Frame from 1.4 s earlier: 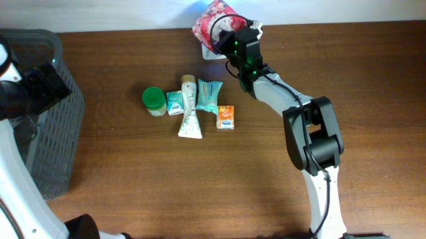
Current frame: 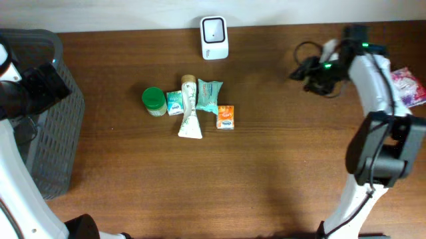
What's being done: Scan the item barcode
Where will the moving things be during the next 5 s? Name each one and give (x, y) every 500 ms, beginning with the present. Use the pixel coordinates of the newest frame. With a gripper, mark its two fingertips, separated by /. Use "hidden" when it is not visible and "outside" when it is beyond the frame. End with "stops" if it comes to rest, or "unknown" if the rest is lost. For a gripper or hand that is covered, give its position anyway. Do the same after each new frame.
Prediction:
small orange tissue pack: (226, 117) (226, 117) (226, 117) (227, 115) (226, 96) (226, 86) hidden hidden hidden hidden hidden
right gripper: (291, 77)/(306, 89) (266, 91)/(278, 100) (241, 105)/(250, 111) (228, 111)/(234, 116) (227, 94)/(231, 98) (228, 84)/(231, 88) (224, 75)/(227, 77) (216, 60)/(220, 59) (208, 45)/(213, 41) (213, 48)/(219, 42) (230, 42)/(235, 37)

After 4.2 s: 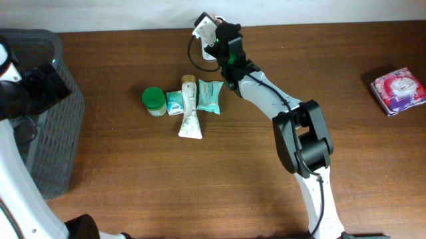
teal wipes packet: (209, 96) (209, 96) (209, 96) (209, 96) (209, 96) (209, 96) (235, 101) (239, 102) (245, 99) (240, 103) (236, 107)
right gripper: (206, 49)/(211, 44) (218, 46)/(224, 41) (238, 39)/(242, 35) (269, 51)/(277, 53) (231, 81)/(244, 85) (200, 105)/(214, 105) (222, 104)/(237, 102) (213, 109)/(235, 110) (216, 110)/(235, 117) (222, 107)/(237, 111) (229, 105)/(241, 104)

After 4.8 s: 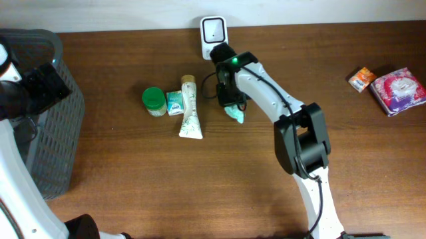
teal wipes packet: (234, 107) (240, 106) (247, 105) (253, 104) (253, 104) (246, 104) (234, 103) (234, 103) (231, 102) (221, 77) (227, 53)
right gripper: (226, 105)/(238, 104) (233, 104)/(246, 104) (241, 104)/(254, 105) (248, 104)/(262, 105) (246, 95)/(262, 97) (239, 99)/(257, 100) (224, 94)/(249, 95) (228, 95)/(247, 101) (228, 97)/(240, 103) (219, 77)/(227, 81) (220, 54)/(228, 58)

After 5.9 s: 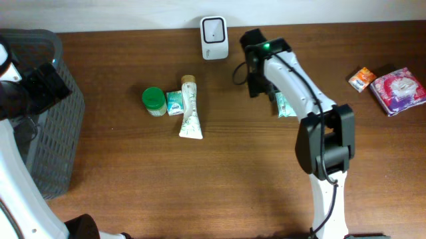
teal wipes packet: (288, 100) (283, 100) (272, 102) (261, 103) (265, 106) (258, 106) (238, 71) (215, 23) (260, 52) (364, 107) (364, 107)
right gripper: (253, 96)/(273, 97) (288, 88)/(313, 94) (269, 93)/(289, 96) (251, 98)/(265, 98) (233, 103)/(254, 101) (235, 102)/(253, 101) (237, 72)/(245, 72) (217, 32)/(221, 29) (256, 51)/(266, 51) (346, 74)/(371, 88) (210, 96)/(236, 92)

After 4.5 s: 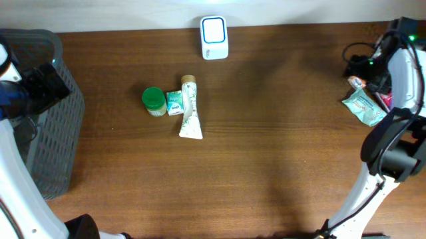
white tube with gold cap: (190, 108) (190, 108) (197, 110) (220, 110) (240, 109) (242, 109) (255, 109) (254, 110) (244, 109) (209, 94) (212, 95)
right gripper: (346, 74)/(371, 88) (210, 96)/(236, 92) (191, 110)/(206, 109) (215, 109)/(227, 108) (228, 109)/(242, 109) (216, 115)/(234, 117) (236, 110)/(259, 111) (243, 107)/(269, 108) (238, 104)/(251, 105) (203, 91)/(210, 93) (206, 92)/(213, 93)

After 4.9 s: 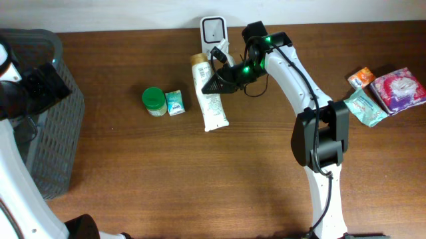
white tube with gold cap: (208, 94) (227, 99) (266, 108) (254, 108) (239, 96) (220, 65) (209, 44) (256, 61) (314, 80) (349, 92) (349, 92)
right gripper: (202, 90)/(209, 92) (223, 97)/(231, 98) (247, 104)/(264, 105) (246, 97)/(268, 100) (238, 83)/(260, 86) (220, 57)/(233, 62) (209, 40)/(215, 45) (245, 49)/(259, 57) (290, 58)/(314, 69) (253, 66)/(283, 72) (191, 96)/(217, 92)

